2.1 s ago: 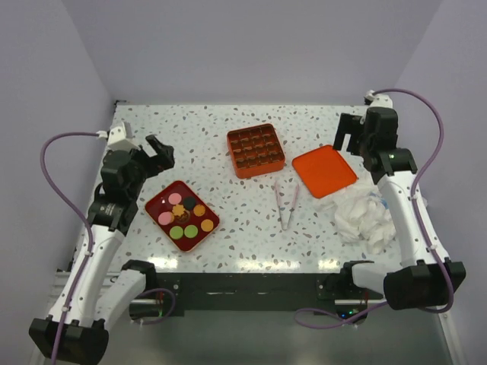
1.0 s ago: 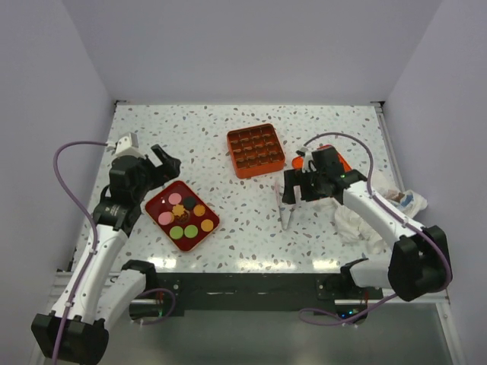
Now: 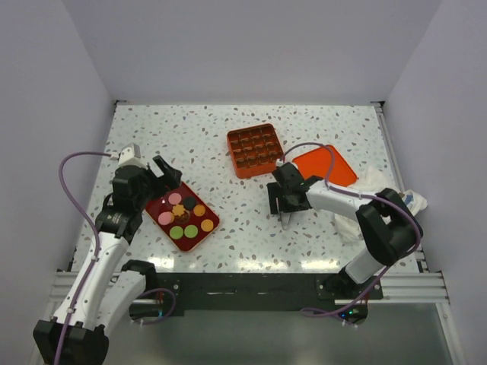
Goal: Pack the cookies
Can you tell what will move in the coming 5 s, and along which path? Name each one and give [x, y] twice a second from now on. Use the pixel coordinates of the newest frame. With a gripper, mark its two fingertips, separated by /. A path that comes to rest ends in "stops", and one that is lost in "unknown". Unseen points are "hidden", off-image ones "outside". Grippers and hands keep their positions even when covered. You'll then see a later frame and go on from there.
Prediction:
pink-tipped metal tongs: [286, 205] [286, 205] [286, 205] [285, 204] [280, 203] [275, 200] [249, 196] [230, 195] [226, 195] [224, 191] [218, 182]
robot's left gripper: [156, 182]/[179, 172] [155, 182]/[178, 172] [154, 183]/[176, 172] [154, 185]/[176, 173] [159, 184]/[180, 173] [183, 182]/[198, 174] [204, 180]/[213, 178] [216, 183]/[219, 186] [221, 180]/[222, 182] [218, 177]/[218, 177] [211, 169]/[212, 168]
robot's right gripper: [274, 211]/[293, 208] [275, 208]/[292, 206] [274, 206]/[291, 206] [277, 207]/[289, 208] [278, 209]/[286, 210] [274, 203]/[280, 203] [248, 202]/[250, 200] [230, 197]/[230, 196] [226, 200]/[226, 199] [225, 201]/[225, 195] [217, 202]/[219, 197]

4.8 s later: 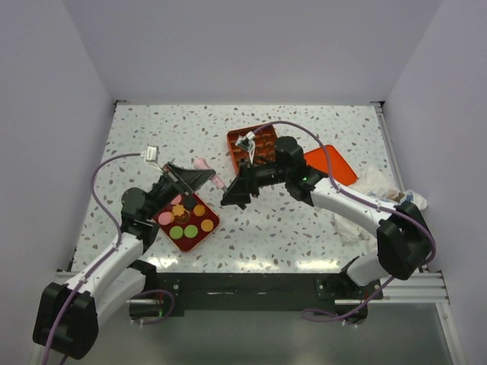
pink-tipped metal tongs: [219, 183] [215, 178] [214, 177] [214, 177] [214, 178] [219, 177] [210, 200] [210, 215] [211, 222] [210, 225] [208, 227]
robot's left gripper: [213, 170]/[213, 170] [206, 167]/[207, 166] [206, 166]/[206, 166] [205, 166]/[206, 166] [201, 168]/[204, 165] [152, 166]/[169, 157] [121, 171]/[146, 160] [108, 180]/[134, 169] [108, 187]/[134, 176] stops
robot's right gripper: [221, 203]/[223, 197] [211, 204]/[214, 199] [210, 199]/[212, 196] [210, 198]/[211, 196] [212, 197]/[213, 196] [220, 195]/[223, 191] [220, 211]/[221, 202] [225, 219]/[222, 210] [229, 222]/[226, 214] [227, 222]/[224, 213] [222, 225]/[219, 216]

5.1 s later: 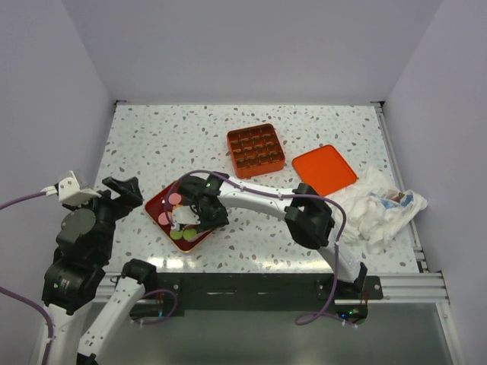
pink-tipped metal tongs: [207, 227] [207, 217] [240, 172] [265, 144] [268, 147] stops
green round cookie: [190, 233] [189, 222] [220, 173] [246, 145] [250, 149] [250, 151] stops
robot's left gripper: [109, 189]/[134, 177] [109, 189]/[134, 177] [115, 186]/[140, 175] [128, 181]/[152, 171] stops
robot's right gripper: [222, 225]/[219, 216] [221, 223]/[219, 215] [246, 174]/[246, 166] [280, 149]/[281, 141] [282, 154]/[283, 147] [280, 155]/[281, 148] [280, 157]/[282, 150] stops

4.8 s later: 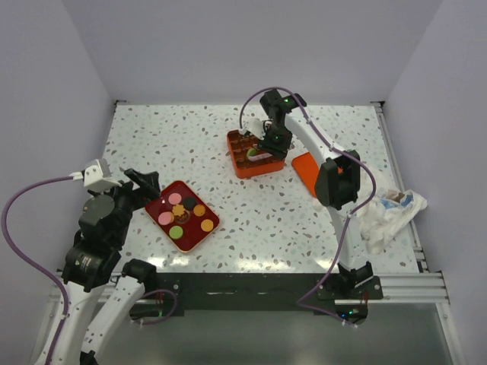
pink-tipped metal tongs: [269, 151] [267, 146] [239, 180] [210, 220] [201, 226] [198, 225] [197, 225] [196, 227] [196, 227] [210, 199] [256, 160]
green round cookie: [176, 233] [176, 233] [176, 233] [176, 233] [176, 233] [175, 232] [174, 232] [174, 232] [174, 232] [187, 203] [234, 160]
robot's left gripper: [132, 181]/[155, 172] [132, 181]/[155, 172] [133, 181]/[156, 172] [131, 187]/[154, 177] [125, 192]/[148, 180] [122, 194]/[145, 182] [122, 194]/[145, 182] [122, 194]/[145, 182] [122, 194]/[145, 181] [122, 194]/[145, 182] [129, 190]/[151, 179]
robot's right gripper: [281, 159]/[283, 151] [279, 157]/[281, 149] [259, 181]/[259, 174] [220, 226]/[216, 219] [211, 219]/[208, 211] [212, 225]/[210, 217] [211, 224]/[208, 215] [210, 227]/[207, 219] [210, 227]/[208, 219] [221, 207]/[220, 199] [272, 167]/[274, 159]

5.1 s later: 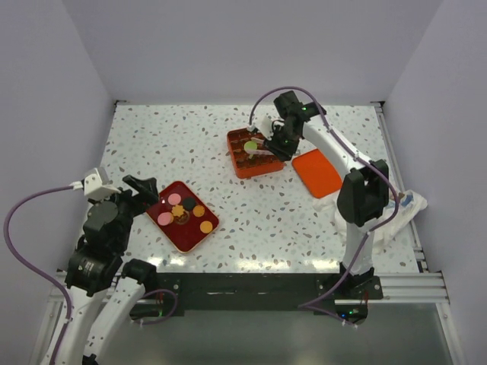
pink-tipped metal tongs: [272, 148] [280, 151] stops
green round cookie: [250, 147] [260, 151] [264, 151] stops
robot's right gripper: [281, 161]/[283, 153] [290, 162]/[292, 155] stops

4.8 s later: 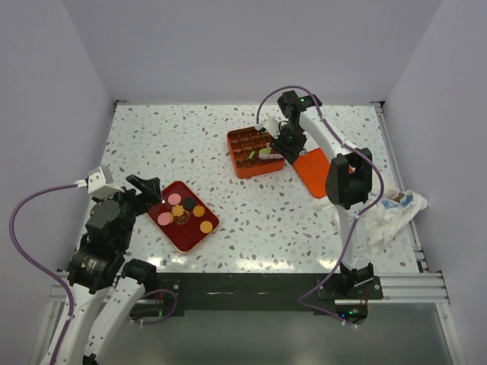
pink-tipped metal tongs: [283, 151] [282, 149] [282, 147] [279, 149] [275, 143] [287, 147] [290, 150] [291, 154] [290, 150] [270, 165] [229, 194]
robot's right gripper: [292, 163]/[295, 156] [290, 160]/[294, 152] [290, 158]/[293, 152] [288, 160]/[290, 156] [284, 153]/[286, 150] [294, 160]/[297, 156] [300, 165]/[304, 159] [298, 165]/[301, 160] [297, 160]/[299, 156] [288, 160]/[290, 156] [233, 212]/[230, 206]

